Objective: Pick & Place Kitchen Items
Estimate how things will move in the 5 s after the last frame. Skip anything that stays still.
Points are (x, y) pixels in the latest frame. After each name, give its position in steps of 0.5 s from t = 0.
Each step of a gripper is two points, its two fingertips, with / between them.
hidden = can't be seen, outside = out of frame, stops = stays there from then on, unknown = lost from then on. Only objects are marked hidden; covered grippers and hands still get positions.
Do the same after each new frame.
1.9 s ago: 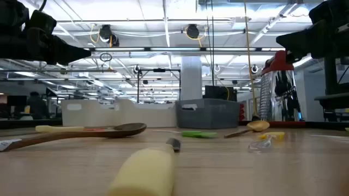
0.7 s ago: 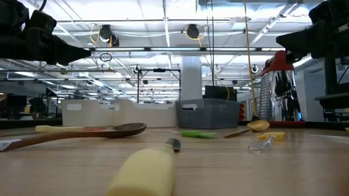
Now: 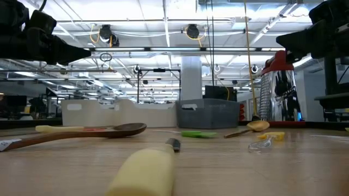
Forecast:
robot's left gripper: (92, 53)/(91, 53) (92, 53)/(91, 53) (92, 53)/(91, 53) (92, 53)/(91, 53) (92, 53)/(91, 53) (92, 53)/(91, 53) (92, 53)/(91, 53) (92, 53)/(91, 53) (92, 52)/(92, 51) (91, 36)/(91, 35) (92, 37)/(92, 35)
robot's right gripper: (280, 44)/(280, 44) (280, 43)/(280, 44) (280, 44)/(280, 44) (280, 44)/(280, 44) (280, 44)/(280, 44) (280, 44)/(280, 44) (280, 44)/(280, 44) (280, 44)/(280, 44) (280, 44)/(280, 44) (280, 41)/(280, 41) (277, 23)/(275, 24)

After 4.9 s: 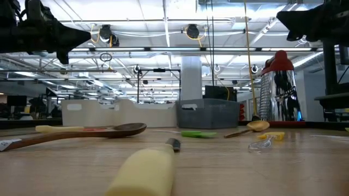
cream-handled knife: hidden hidden hidden hidden hidden hidden hidden hidden hidden (26, 105) (61, 82)
robot's left gripper: (91, 36)/(91, 35) (95, 21)/(95, 14) (108, 28)/(111, 24) (77, 57)/(82, 52) (47, 60)/(55, 56) outside outside outside outside (32, 104)/(34, 103) (80, 73)/(81, 73)
robot's right gripper: (278, 20)/(278, 21) (270, 26)/(266, 28) (260, 42)/(258, 42) (257, 45)/(257, 46) (257, 46)/(257, 46) (257, 47)/(257, 48) stops

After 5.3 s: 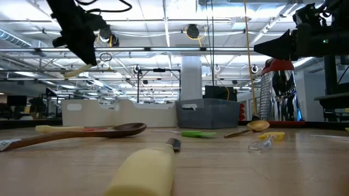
cream-handled knife: (83, 69) (82, 77) (80, 86) (77, 93) (72, 99) (72, 104) stops
robot's left gripper: (95, 66)/(96, 65) (104, 80)/(105, 80) (89, 96)/(90, 96) (83, 83)/(84, 83) (79, 101)/(80, 101) (77, 106)/(79, 107) (78, 105)/(80, 106) (87, 84)/(90, 84) (86, 72)/(89, 71) (75, 99)/(79, 98) (81, 102)/(86, 101)

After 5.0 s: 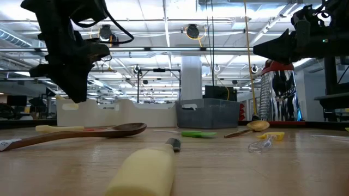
cream-handled knife: (72, 129) (72, 129) (72, 129) (72, 129) (72, 129) (66, 129) (54, 126) (55, 105) (67, 78) (75, 78) (79, 97)
robot's left gripper: (81, 102)/(86, 101) (76, 104)/(80, 103) (69, 105)/(71, 104) (71, 106)/(78, 104) (69, 127)/(80, 124) (70, 131)/(76, 130) (60, 132)/(62, 133) (71, 107)/(72, 107) (79, 73)/(80, 73) (83, 83)/(84, 83) (86, 102)/(87, 102)

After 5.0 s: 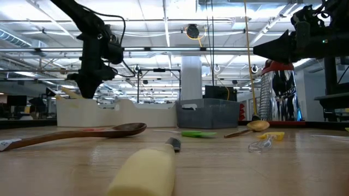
cream-handled knife: (79, 97) (73, 103) stops
robot's left gripper: (86, 102)/(87, 102) (81, 104)/(83, 105) (79, 97)/(81, 98) (90, 76)/(93, 76) (93, 65)/(96, 64) (104, 58)/(109, 55) (105, 61)/(109, 58) (127, 49)/(131, 45) (150, 59)/(155, 51) (170, 13)/outside (170, 76)/(183, 67)
robot's right gripper: (257, 51)/(257, 53) (256, 54)/(256, 55) (256, 52)/(256, 54) (256, 45)/(256, 48) (256, 34)/(255, 39) (250, 29)/(247, 35) (224, 15)/(217, 21) (218, 29)/(212, 33) (218, 31)/(212, 37) (220, 32)/(214, 40) (227, 28)/(219, 36)

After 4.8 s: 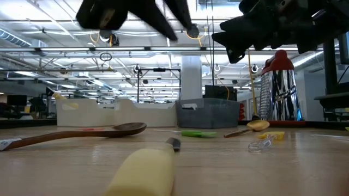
cream-handled knife: (148, 170) (136, 161) (124, 153) (112, 144) (108, 120) (104, 96) (96, 116) (93, 126) stops
robot's left gripper: (175, 41)/(187, 30) (172, 106)/(187, 97) (126, 148)/(136, 148) (118, 142)/(121, 146) (124, 142)/(124, 143) (119, 94)/(119, 94) (107, 67)/(107, 67) (107, 67)/(107, 68) (99, 60)/(99, 60) (102, 90)/(102, 90) (102, 118)/(100, 122)
robot's right gripper: (223, 30)/(216, 38) (230, 25)/(222, 34) (230, 25)/(222, 34) (230, 25)/(222, 34) (230, 25)/(222, 34) (230, 26)/(222, 34) (224, 31)/(217, 38) (226, 41)/(219, 47) (243, 36)/(230, 44) (233, 41)/(223, 49) (233, 42)/(224, 50)

